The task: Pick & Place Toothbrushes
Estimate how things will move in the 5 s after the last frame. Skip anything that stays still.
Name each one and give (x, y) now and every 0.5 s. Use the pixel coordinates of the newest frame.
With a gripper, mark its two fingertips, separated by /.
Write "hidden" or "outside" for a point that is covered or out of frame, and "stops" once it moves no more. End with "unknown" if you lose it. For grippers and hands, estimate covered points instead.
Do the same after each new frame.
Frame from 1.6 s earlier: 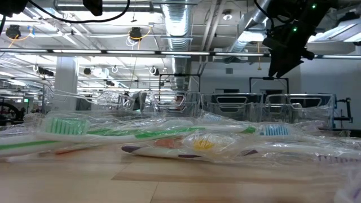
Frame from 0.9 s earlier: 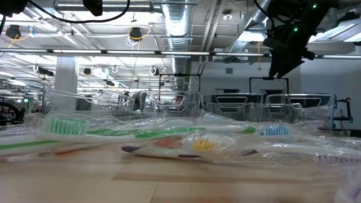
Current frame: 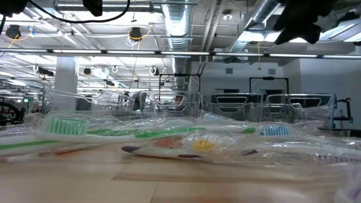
robot's right gripper: (273, 33)/(274, 45) (284, 25)/(284, 39) (294, 39)/(294, 52) (300, 44)/(301, 57) (331, 46)/(331, 61) (346, 64)/(338, 76) outside outside outside outside outside

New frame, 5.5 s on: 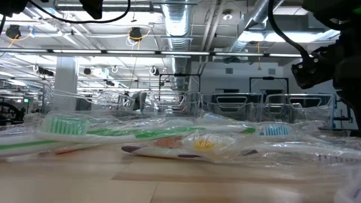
wrapped purple toothbrush: hidden hidden (330, 36) (306, 45) (294, 72) (293, 100) (293, 122) stops
robot's right gripper: outside outside (316, 54)/(316, 54) (283, 47)/(284, 47) (274, 71)/(274, 71) (275, 97)/(277, 96) (276, 91)/(284, 88) (273, 41)/(281, 45) (259, 16)/(263, 24) (255, 24)/(260, 29) (253, 55)/(257, 55)

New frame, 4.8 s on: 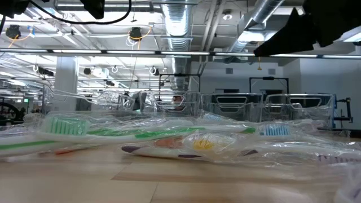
wrapped purple toothbrush: (7, 132) (7, 132) (7, 132) (7, 132) (7, 132) (7, 133) (15, 121) (34, 87) (65, 42) (103, 8) (143, 6)
wrapped green toothbrush: hidden hidden hidden hidden hidden hidden hidden (7, 88) (22, 60) (12, 117) (8, 133)
robot's left gripper: outside outside (114, 34)/(95, 23) (46, 64)/(0, 50) (16, 133)/outside (1, 162)/outside outside (33, 89)/(33, 89) (94, 24)/(94, 23) outside outside
robot's right gripper: (256, 53)/(260, 52) (252, 54)/(256, 55) (251, 56)/(255, 56) (250, 57)/(254, 57) (249, 60)/(252, 60) (248, 61)/(252, 61) (249, 62)/(252, 63) (244, 64)/(249, 67) (232, 50)/(237, 58) (211, 8)/(213, 23) outside

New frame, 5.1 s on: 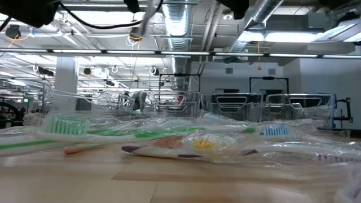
wrapped purple toothbrush: (151, 7) (158, 5) (166, 3) (168, 6) (188, 17) (267, 27) (275, 47) (282, 67) (288, 85) (293, 102) (298, 118)
robot's left gripper: outside outside outside outside outside outside outside (147, 3)/(146, 1) outside outside outside
robot's right gripper: outside outside outside outside (182, 10)/(182, 11) (257, 33)/(257, 34) (283, 47)/(284, 47) (289, 74)/(290, 74) (292, 100)/(293, 100) (290, 108)/(293, 107) (295, 90)/(300, 90)

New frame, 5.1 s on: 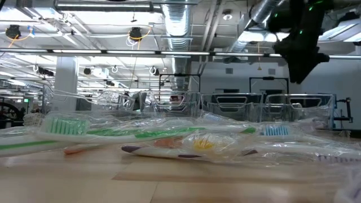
robot's left gripper: outside outside (125, 1)/outside (126, 1)/outside (126, 1)/outside (126, 1)/outside (126, 1)/outside (126, 1)/outside (126, 1)/outside (126, 1)/outside outside
robot's right gripper: (292, 84)/(297, 85) (313, 58)/(317, 64) outside outside outside outside outside outside outside outside outside

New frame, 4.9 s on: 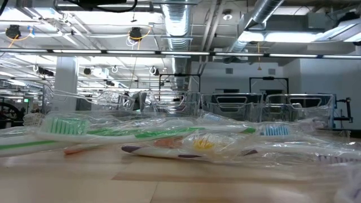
wrapped green toothbrush: hidden (356, 85) (325, 52) (276, 24) (257, 45) (238, 66) (235, 87) (236, 104) hidden hidden hidden
robot's left gripper: outside outside outside outside outside (125, 1)/outside stops
robot's right gripper: outside outside (320, 55)/(320, 55) (265, 5)/(266, 6) (230, 9)/(230, 9) (223, 59)/(223, 59) (224, 88)/(224, 88) (227, 100)/(232, 100) (231, 71)/(240, 74) (248, 20)/(250, 31) (245, 74)/(235, 73)

